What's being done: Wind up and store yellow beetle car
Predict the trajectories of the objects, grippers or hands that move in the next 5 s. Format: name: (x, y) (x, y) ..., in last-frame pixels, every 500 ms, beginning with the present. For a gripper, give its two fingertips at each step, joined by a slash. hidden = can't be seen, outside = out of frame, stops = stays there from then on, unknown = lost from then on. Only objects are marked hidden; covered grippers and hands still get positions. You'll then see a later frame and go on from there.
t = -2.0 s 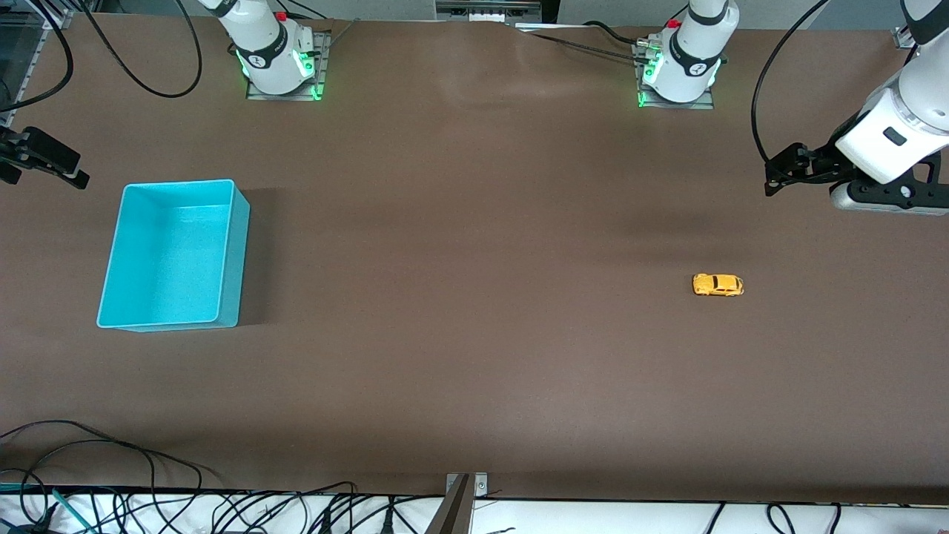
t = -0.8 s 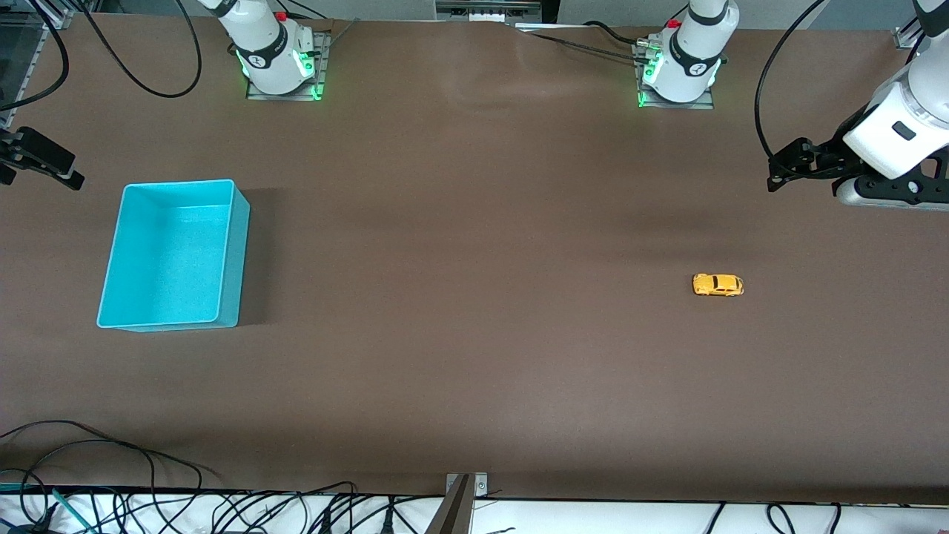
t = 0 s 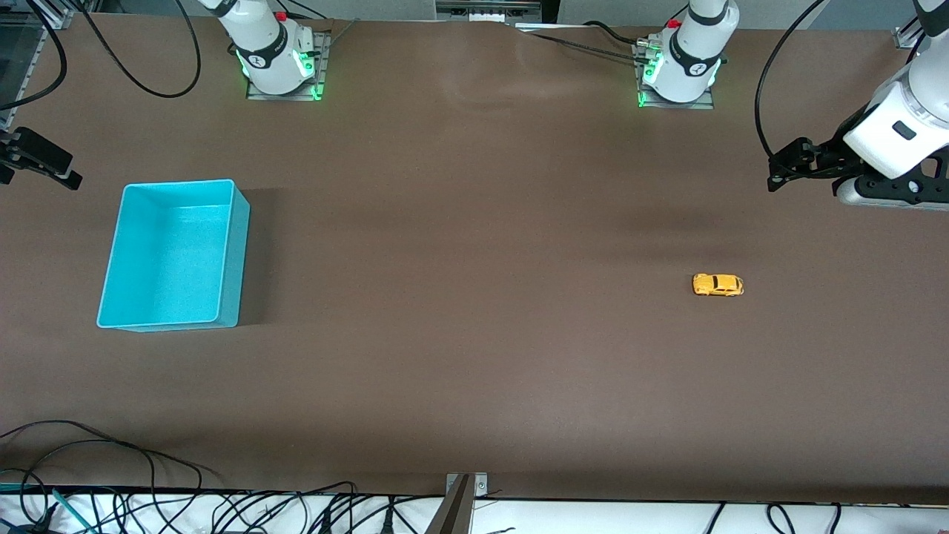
robot's left gripper: (772, 185)/(831, 189) (768, 179)/(827, 184) (767, 176)/(827, 180) (769, 176)/(828, 180) (766, 176)/(824, 180) (765, 200)/(822, 204) (765, 204)/(821, 219) (772, 207)/(816, 243) (771, 236)/(798, 280) (742, 248)/(754, 290) (728, 254)/(737, 292)
robot's right gripper: (13, 178)/(75, 183) (14, 176)/(77, 181) (15, 175)/(77, 180) (15, 175)/(78, 180) (15, 175)/(77, 180) (15, 175)/(77, 180) (17, 176)/(79, 182) (22, 179)/(83, 184) (28, 184)/(88, 190) stops

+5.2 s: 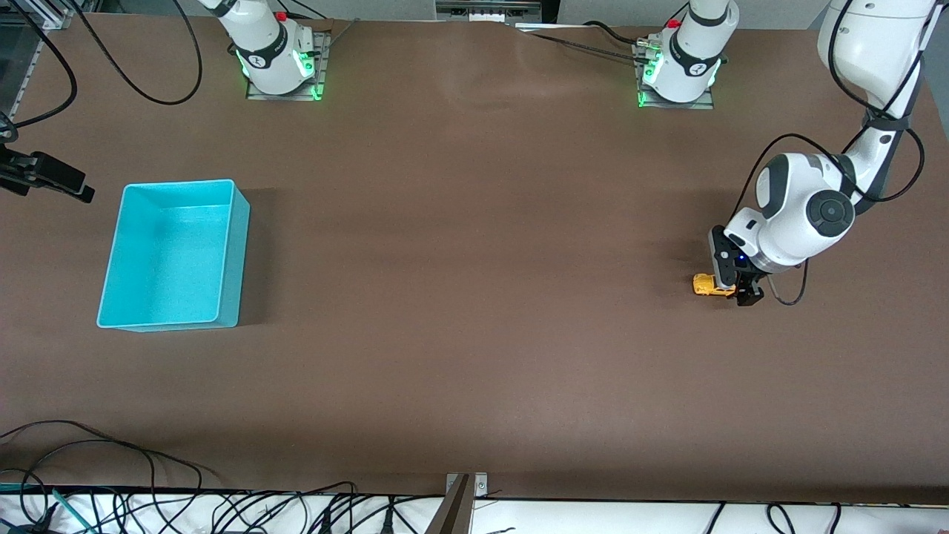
yellow beetle toy car: (718, 285) (718, 285) (718, 285) (718, 285) (733, 286) (772, 289) (802, 290) (778, 288) (691, 283) (455, 283) (269, 290)
robot's left gripper: (725, 259)/(732, 296) (722, 263)/(728, 297) (722, 274)/(725, 290) (724, 275)/(726, 291) (732, 276)/(734, 292) (782, 280)/(784, 296) (817, 283)/(819, 299) (808, 268)/(811, 301) (837, 267)/(837, 309) (838, 263)/(842, 309) (836, 251)/(850, 297)

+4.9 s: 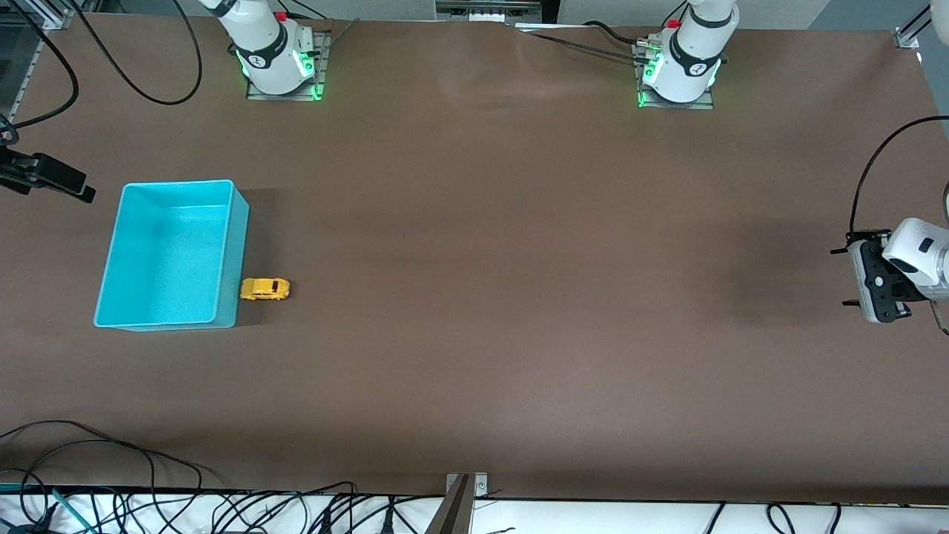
yellow beetle toy car: (265, 289) (280, 292) (280, 292) (280, 292) (280, 292) (280, 292) (280, 294) (280, 296) (271, 297) (232, 267) (168, 254)
robot's left gripper: (837, 254)/(848, 300) (838, 246)/(859, 292) (816, 231)/(848, 273) (774, 217)/(817, 248) (782, 204)/(839, 225) (763, 200)/(820, 209) (757, 188)/(815, 196) (762, 192)/(819, 198) (752, 189)/(809, 196) stops
robot's right gripper: (31, 189)/(89, 196) (41, 191)/(99, 197) (105, 229)/(159, 204) (177, 294)/(201, 249) (241, 318)/(252, 275) (265, 312)/(274, 273) (272, 313)/(280, 277) (277, 310)/(282, 288) (270, 310)/(275, 293) (211, 269)/(221, 250) (147, 257)/(160, 239)

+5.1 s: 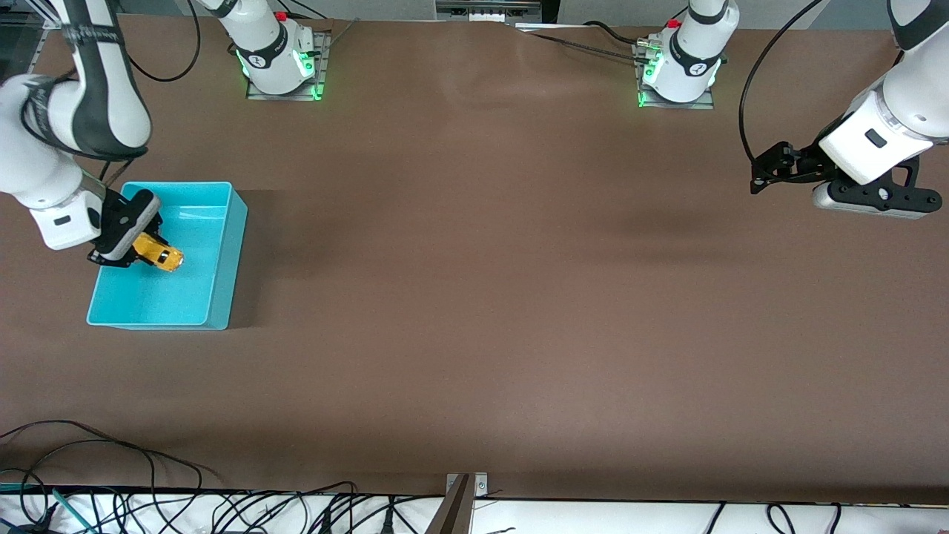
yellow beetle toy car: (157, 252) (166, 260) (172, 261) (177, 263) stops
robot's right gripper: (148, 262)/(161, 244) (156, 268)/(169, 252) (163, 269)/(176, 254) (167, 270)/(180, 256) (165, 276)/(186, 254) (154, 276)/(181, 247) (103, 249)/(137, 220) (44, 216)/(99, 202) (39, 186)/(106, 185) stops

